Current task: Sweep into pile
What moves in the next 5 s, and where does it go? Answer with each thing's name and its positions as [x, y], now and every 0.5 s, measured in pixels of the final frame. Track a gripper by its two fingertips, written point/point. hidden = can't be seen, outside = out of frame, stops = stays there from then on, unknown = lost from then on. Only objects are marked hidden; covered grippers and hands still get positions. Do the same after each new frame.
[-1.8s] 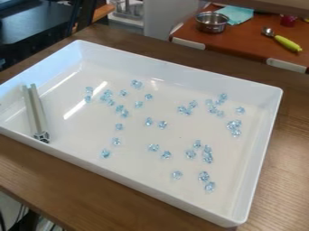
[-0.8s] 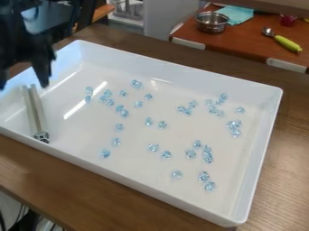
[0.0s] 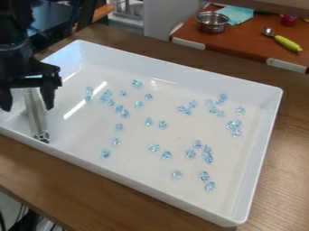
silver metal bar: [36, 114] [39, 114] [42, 111] [61, 98] [72, 89] [78, 90] [98, 92] [116, 91] [160, 92] [206, 95] [183, 98]
white plastic tray: [143, 125] [144, 125] [143, 122] [134, 103] [133, 99] stops
blue crystal beads: [169, 123] [169, 123] [170, 120] [167, 103] [167, 100] [167, 100] [169, 99] [174, 99] [186, 100] [204, 101] [209, 102]
black robot gripper: [7, 111]/[50, 109] [22, 113]/[51, 112] [32, 111]/[54, 111] [52, 98]/[72, 98] [63, 88]/[83, 87] [69, 88]/[88, 88] [90, 90]/[108, 90] [107, 89]/[125, 89] [150, 90]/[168, 89] [195, 92]/[214, 90] [172, 96]/[192, 93]

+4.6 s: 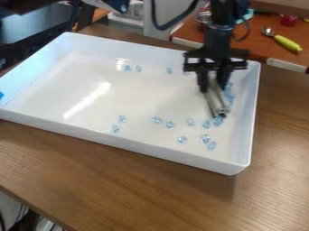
silver metal bar: [214, 95] [176, 99] [137, 102] [98, 105] [108, 110] [129, 114] [152, 119] [176, 122] [208, 132] [216, 127] [173, 111]
blue crystal beads: [208, 101] [209, 102] [211, 102] [212, 102] [213, 103] [214, 103] [215, 103] [218, 104] [226, 106] stops
black robot gripper: [204, 93]/[223, 90] [164, 96]/[184, 94] [125, 100]/[145, 98] [86, 104]/[106, 102] [95, 108]/[115, 105] [117, 112]/[136, 109] [140, 115]/[159, 112] [165, 118]/[184, 115] [196, 127]/[217, 124] [205, 123]/[226, 122] [163, 106]/[183, 106]

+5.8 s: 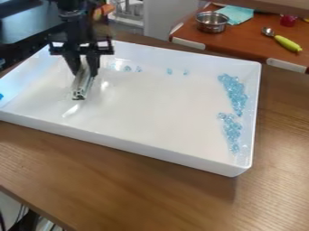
silver metal bar: [83, 80] [99, 81] [116, 82] [132, 82] [168, 85] [196, 86] [177, 82] [157, 78] [158, 85] [189, 85] [206, 81]
black robot gripper: [76, 75]/[94, 76] [93, 77]/[110, 78] [109, 78]/[126, 79] [126, 80]/[143, 81] [161, 82]/[178, 83] [188, 83]/[206, 84] [169, 79]/[186, 80] [149, 75]/[167, 76] [151, 83]/[168, 85] [180, 83]/[198, 84] [198, 79]/[216, 80]

